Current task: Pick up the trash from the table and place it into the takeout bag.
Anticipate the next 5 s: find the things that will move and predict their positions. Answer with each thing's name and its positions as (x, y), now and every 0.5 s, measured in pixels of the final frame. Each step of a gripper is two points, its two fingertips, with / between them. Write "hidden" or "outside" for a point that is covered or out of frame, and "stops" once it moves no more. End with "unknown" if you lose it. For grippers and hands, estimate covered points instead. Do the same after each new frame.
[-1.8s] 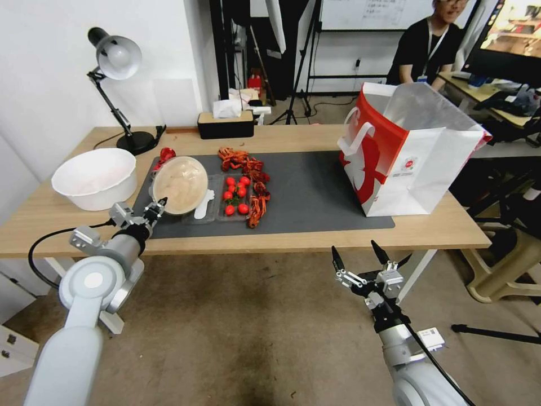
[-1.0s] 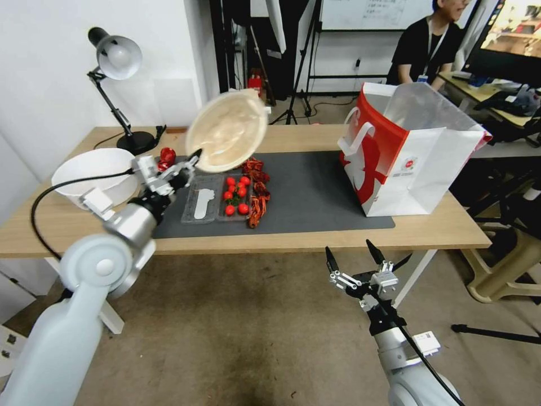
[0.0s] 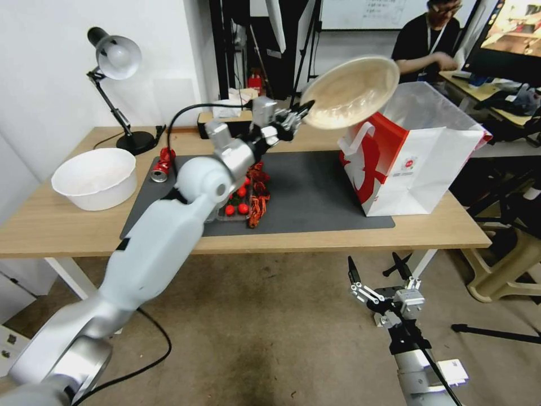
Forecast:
beige disposable bowl: (350, 93) (385, 82) (414, 78) (410, 110) (394, 139) stops
robot's left gripper: (289, 113)/(289, 113) (352, 77)/(352, 78) (378, 75)/(378, 76) (383, 88)/(389, 95) (362, 78)/(386, 102) (313, 92)/(346, 120) (250, 120)/(286, 140) (212, 172)/(249, 186) (135, 211)/(180, 215) (119, 228)/(166, 228) (125, 227)/(170, 226)
robot's right gripper: (388, 250)/(345, 255) (404, 258)/(360, 260) (407, 260)/(362, 261) (408, 262)/(364, 262) (407, 260)/(362, 260) (403, 259)/(358, 260) (395, 260)/(351, 262) (386, 261)/(342, 264) (372, 262)/(329, 267) stops

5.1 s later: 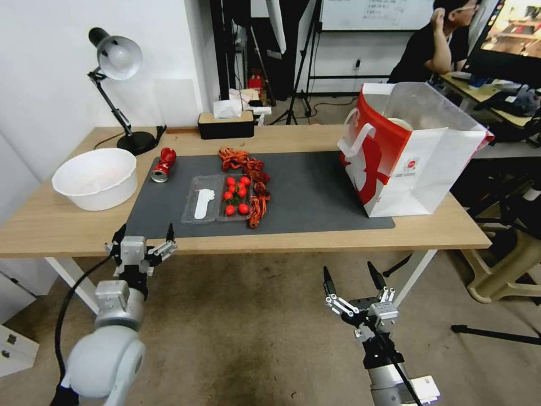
crushed red can: (164, 165) (164, 165) (164, 165) (164, 165) (164, 165) (164, 165) (164, 165) (166, 165) (229, 130) (292, 95) (356, 60)
robot's left gripper: (127, 224)/(172, 223) (134, 188)/(175, 190) (154, 146)/(190, 152) (159, 131)/(191, 139) (152, 137)/(183, 145) (150, 144)/(180, 152) (147, 156)/(177, 160) (159, 162)/(175, 163) (182, 145)/(188, 145) (267, 82)/(274, 84) (351, 59)/(359, 62)
robot's right gripper: (369, 262)/(327, 266) (370, 262)/(328, 266) (371, 264)/(330, 267) (372, 267)/(331, 269) (374, 268)/(333, 271) (374, 268)/(333, 271) (375, 269)/(334, 271) (374, 269)/(333, 272) (374, 268)/(332, 271) (374, 269)/(333, 271) (379, 271)/(337, 272)

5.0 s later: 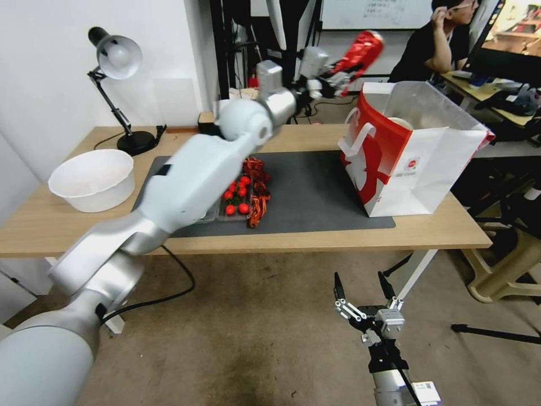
crushed red can: (356, 60) (403, 68) (432, 73) hidden hidden hidden hidden hidden hidden hidden hidden
robot's left gripper: (351, 59)/(359, 62) (413, 63)/(421, 68) (427, 74)/(438, 84) (396, 71)/(425, 95) (333, 84)/(364, 110) (294, 121)/(321, 149) (228, 168)/(258, 191) (144, 203)/(184, 207) (117, 240)/(159, 237) (108, 244)/(152, 240) (104, 254)/(148, 250)
robot's right gripper: (379, 271)/(337, 272) (381, 274)/(339, 275) (381, 276)/(339, 276) (377, 276)/(335, 276) (375, 275)/(334, 276) (375, 276)/(333, 278) (366, 277)/(325, 281) (363, 278)/(322, 282) (357, 278)/(317, 282) (353, 276)/(312, 282) (354, 261)/(316, 267)

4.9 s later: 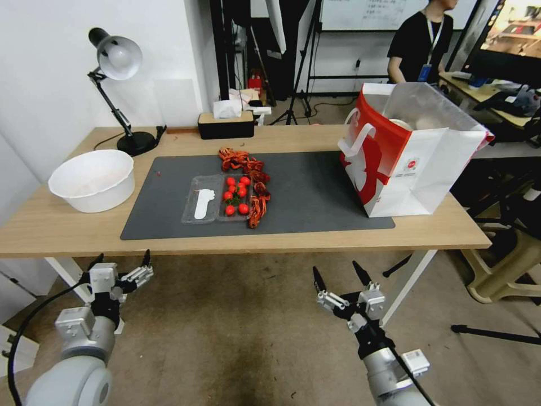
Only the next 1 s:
robot's left gripper: (102, 252)/(147, 248) (115, 258)/(158, 254) (114, 259)/(157, 254)
robot's right gripper: (352, 265)/(314, 271) (362, 254)/(324, 259) (362, 253)/(324, 259)

